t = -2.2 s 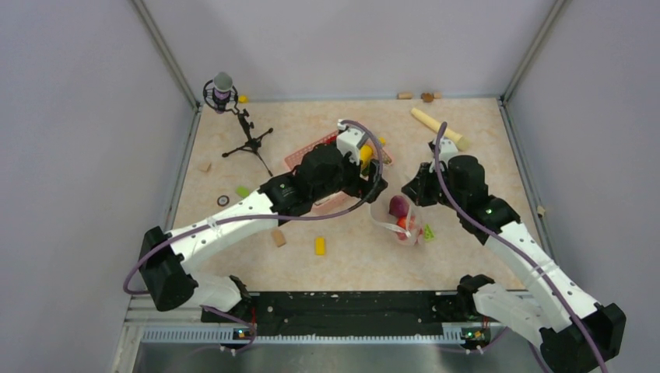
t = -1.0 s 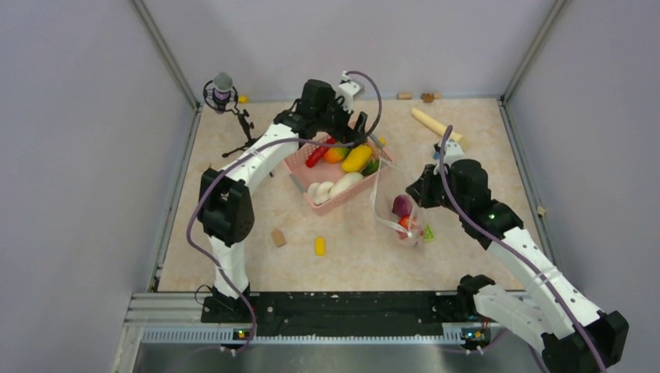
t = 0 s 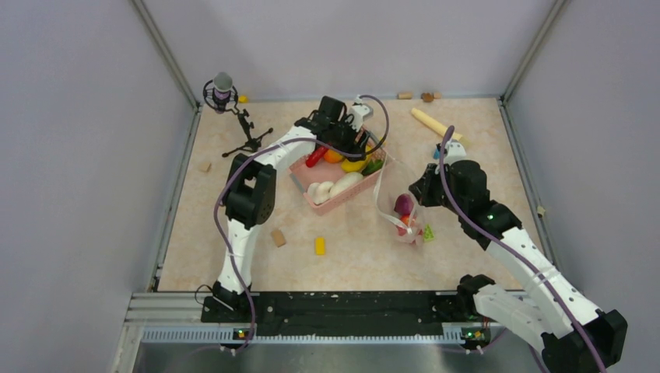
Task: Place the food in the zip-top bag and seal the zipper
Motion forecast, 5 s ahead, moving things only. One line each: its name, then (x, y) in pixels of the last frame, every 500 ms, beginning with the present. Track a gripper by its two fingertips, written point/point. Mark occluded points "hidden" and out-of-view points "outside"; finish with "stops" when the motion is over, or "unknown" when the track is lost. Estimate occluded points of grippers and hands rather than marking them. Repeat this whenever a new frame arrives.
yellow mango: (357, 161) (357, 161) (357, 160) (358, 157) (356, 143) (354, 128) (390, 164) (397, 210) (402, 212) stops
robot's left gripper: (352, 147)/(364, 158) (351, 152)/(363, 163) (352, 153)/(363, 164) (353, 154)/(364, 164) (348, 149)/(360, 160) (341, 127)/(356, 137) (381, 152)/(385, 172) (396, 201)/(389, 222) (402, 200)/(393, 221) stops

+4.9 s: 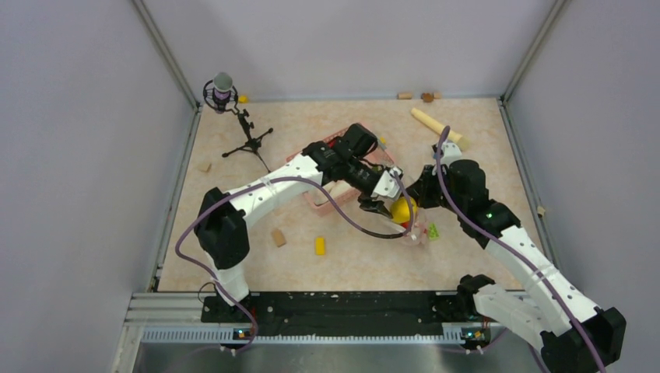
green and orange mango: hidden hidden (342, 151) (342, 151) (342, 151) (342, 151) (342, 152) (342, 153) (342, 154) (347, 143) (361, 123)
robot's left gripper: (403, 199)/(393, 217) (400, 192)/(387, 223) (385, 158)/(393, 190) (330, 109)/(358, 118) (327, 113)/(354, 123) (332, 137)/(354, 149) (334, 148)/(353, 162) (330, 149)/(349, 164) (333, 152)/(344, 160) (338, 151)/(349, 159) (341, 117)/(355, 122)

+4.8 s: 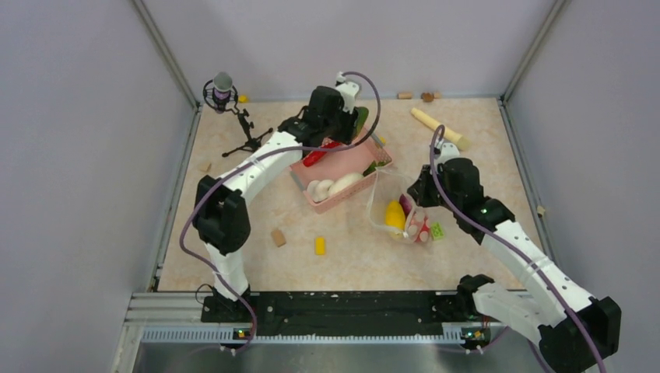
green and orange mango: (356, 123) (371, 125) (391, 150) (402, 179) (398, 185) (395, 192) (389, 198) (384, 203) (386, 205) (387, 204) (389, 192)
robot's left gripper: (341, 127)/(354, 133) (352, 121)/(367, 125) (379, 153)/(392, 163) (385, 182)/(398, 192) (381, 185)/(395, 193) (381, 198)/(395, 207) (377, 196)/(395, 207) (376, 195)/(401, 212) (355, 188)/(384, 199) (369, 196)/(369, 196) (384, 169)/(384, 169)

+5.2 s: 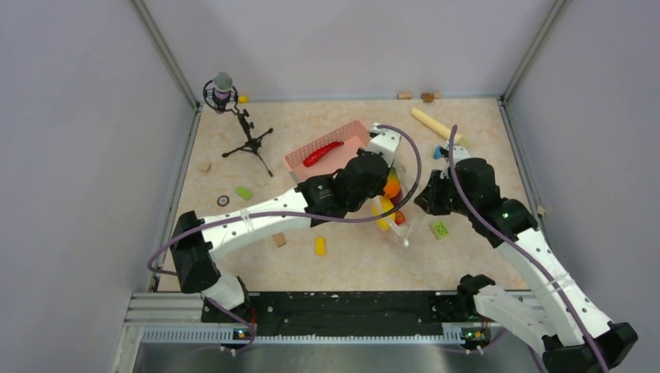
yellow mango: (386, 213) (393, 214) (392, 215) (393, 224) (395, 229) stops
green and orange mango: (391, 184) (407, 195) (405, 195) (400, 201) stops
red chili pepper: (322, 152) (322, 152) (322, 152) (322, 152) hidden hidden (328, 159) (330, 166) (332, 165) (333, 163) (326, 158)
purple onion: (396, 200) (410, 211) (409, 211) (411, 215) stops
small red-orange fruit: (399, 218) (405, 229) (404, 229) (408, 233) stops
robot's left gripper: (381, 167)/(382, 167) (365, 152)/(393, 168) (324, 102)/(355, 120) (320, 136)/(341, 154) (316, 149)/(333, 164) (315, 148)/(330, 162) (321, 153)/(335, 166) (322, 159)/(333, 171) (323, 156)/(334, 167) (331, 161)/(335, 165) (324, 156)/(327, 159)

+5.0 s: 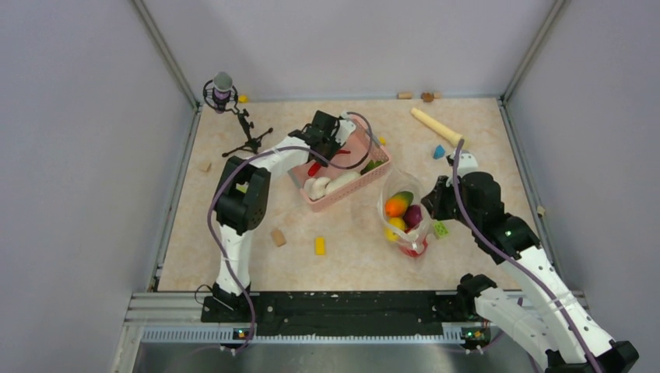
red chili pepper: (326, 160) (330, 136) (364, 142) (391, 158) (398, 180) (402, 195) (408, 207) (411, 215) stops
robot's left gripper: (324, 157)/(328, 161) (327, 134)/(332, 137) (362, 137)/(366, 142) (389, 155)/(394, 159) (393, 183)/(398, 184) (399, 191)/(405, 192) (400, 199)/(417, 203) (383, 196)/(413, 205) (338, 148)/(369, 152) (350, 106)/(373, 125) (329, 144)/(342, 167)

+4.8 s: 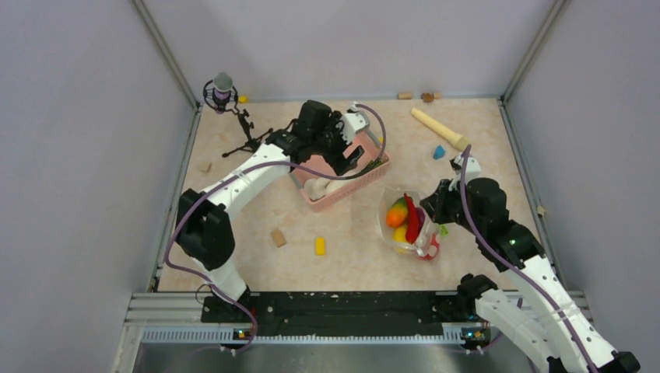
white radish with green leaves: (347, 179) (347, 179) (347, 179) (347, 176) (349, 172) (349, 165) (349, 146) (347, 114) (368, 168) (381, 227) (388, 239)
robot's left gripper: (341, 142)/(355, 165) (323, 151)/(336, 172) (326, 158)/(337, 177) (334, 162)/(344, 180) (337, 167)/(347, 185) (339, 168)/(346, 177) (339, 144)/(348, 155) (337, 120)/(349, 131) (362, 172)/(370, 180) (375, 237)/(384, 239) (377, 245)/(388, 247)

